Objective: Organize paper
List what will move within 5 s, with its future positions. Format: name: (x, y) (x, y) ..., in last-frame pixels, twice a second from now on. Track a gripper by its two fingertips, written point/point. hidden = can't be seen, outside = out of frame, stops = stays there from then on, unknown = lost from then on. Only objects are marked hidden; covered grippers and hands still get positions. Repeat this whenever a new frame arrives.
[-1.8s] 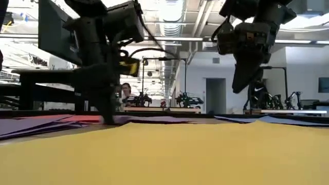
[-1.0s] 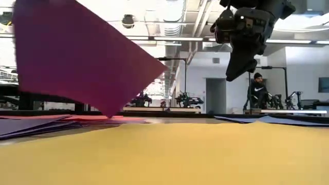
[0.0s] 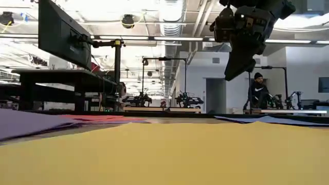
purple paper sheet: (23, 122) (20, 120) (20, 122) (20, 123) (20, 123) (18, 123) (15, 123) (19, 123) (20, 123) stops
stack of purple paper: (33, 128) (33, 128) (33, 128) (33, 128) (33, 128) (31, 127) (26, 126) (29, 126) (30, 126) stops
right gripper: (225, 79)/(228, 81) (221, 77)/(225, 79) (214, 64)/(218, 65) (170, 53)/(177, 60) (83, 82)/(92, 91) (38, 130)/(44, 131) (36, 122)/(42, 124) (30, 112)/(35, 117) (0, 124)/(2, 130) (20, 109)/(21, 114) (72, 58)/(74, 63)

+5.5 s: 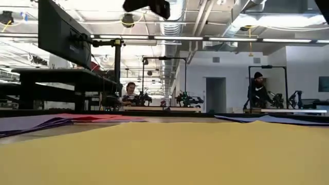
red paper sheet: (80, 118) (80, 118) (80, 118) (80, 118) (91, 118) stops
red paper sheet: (95, 119) (95, 119) (95, 119) (95, 119) (105, 119) (103, 119) stops
purple paper sheet: (109, 122) (109, 122) (109, 122) (109, 122) (120, 121) (116, 121) (113, 121) stops
left gripper: outside outside (75, 108)/(80, 105) (79, 115)/(84, 114) (94, 122)/(98, 121) (99, 94)/(103, 94) (97, 73)/(100, 72) (72, 76)/(75, 75) (75, 90)/(79, 89) (78, 104)/(82, 104) (82, 116)/(86, 115)
right gripper: (123, 7)/(127, 12) (142, 14)/(145, 22) (159, 20)/(160, 29) (162, 22)/(164, 31) (169, 26)/(171, 34) (178, 13)/(180, 22) (180, 11)/(181, 20) (154, 47)/(158, 55) (141, 66)/(148, 75) (128, 85)/(139, 95) (128, 88)/(139, 97)

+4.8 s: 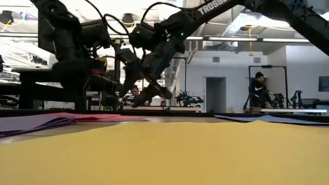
red paper sheet: (88, 117) (92, 117) (95, 117) (102, 118) (108, 118) (114, 118) (126, 113) (130, 109) stops
red paper sheet: (102, 119) (103, 119) (105, 119) (111, 119) (116, 119) (120, 119) (123, 119) stops
purple paper sheet: (113, 121) (113, 121) (116, 121) (125, 121) (129, 120) (133, 120) (135, 117) (137, 119) stops
left gripper: (80, 113)/(84, 113) (90, 114)/(93, 113) (104, 99)/(108, 98) (84, 119)/(87, 118) (92, 119)/(95, 118) (99, 119)/(103, 118) (102, 116)/(106, 116) stops
right gripper: (120, 97)/(133, 107) (138, 77)/(147, 87) (141, 73)/(151, 81) (137, 76)/(147, 85) (132, 89)/(142, 102) (127, 103)/(137, 120) (122, 107)/(135, 121) (118, 95)/(133, 109) (119, 93)/(134, 107) (122, 93)/(136, 107) (125, 93)/(138, 108)

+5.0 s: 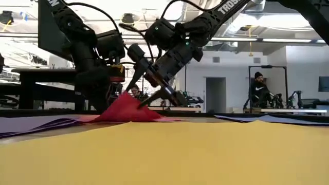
red paper sheet: (129, 110) (129, 113) (128, 114) (127, 114) (133, 101) (191, 106) (200, 112) (198, 113) (190, 116) (188, 118) (184, 119)
red paper sheet: (123, 119) (123, 119) (123, 119) (123, 119) (123, 119) (123, 119) (123, 119) (115, 118) (101, 117) stops
purple paper sheet: (138, 121) (138, 121) (138, 121) (138, 121) (136, 121) (133, 122) (131, 122) (116, 122) (95, 121) (90, 121) (91, 121)
left gripper: (104, 116)/(107, 116) (105, 116)/(108, 116) (105, 113)/(108, 112) (103, 103)/(107, 102) (108, 73)/(112, 71) (113, 84)/(116, 83) (118, 116)/(122, 115) (103, 120)/(108, 120) (76, 118)/(82, 118) (72, 117)/(78, 117) (74, 117)/(79, 117)
right gripper: (125, 93)/(138, 108) (126, 99)/(141, 112) (128, 106)/(141, 113) (132, 111)/(139, 110) (155, 84)/(159, 81) (209, 85)/(212, 82) (216, 99)/(220, 96) (214, 102)/(217, 99) (211, 109)/(214, 107) (215, 114)/(218, 112) (216, 115)/(223, 114)

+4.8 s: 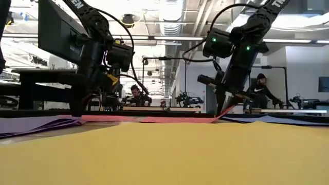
red paper sheet: (101, 118) (101, 118) (100, 118) (99, 118) (99, 118) (95, 117) (92, 116) (91, 112) (109, 94) (152, 83) (166, 102)
left gripper: (75, 117)/(80, 117) (73, 117)/(78, 117) (82, 116)/(86, 115) (90, 115)/(94, 114) (99, 114)/(102, 112) (99, 115)/(102, 113) (99, 115)/(102, 114) (100, 110)/(103, 110) (113, 87)/(116, 86) (147, 82)/(150, 81) (162, 98)/(165, 98)
right gripper: (216, 116)/(220, 115) (216, 114)/(227, 112) (215, 103)/(225, 103) (215, 92)/(223, 95) (214, 81)/(221, 86) (214, 81)/(221, 87) (214, 81)/(221, 87) (215, 81)/(221, 87) (216, 82)/(223, 87) (220, 83)/(226, 88) (226, 81)/(232, 86)

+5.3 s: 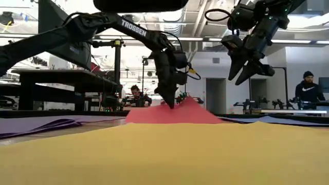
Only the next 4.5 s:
left gripper: (171, 108)/(173, 108) (176, 107)/(179, 106) (169, 102)/(173, 100) (161, 101)/(165, 99) (153, 100)/(156, 99) (158, 102)/(164, 100) (157, 111)/(164, 109) (157, 114)/(162, 113) stops
right gripper: (229, 80)/(236, 85) (229, 80)/(236, 85) (229, 82)/(235, 87) (228, 96)/(232, 98) (227, 109)/(230, 110) (211, 104)/(215, 105) (201, 101)/(205, 102) (205, 103)/(209, 104) (210, 112)/(216, 113) (213, 123)/(221, 123)

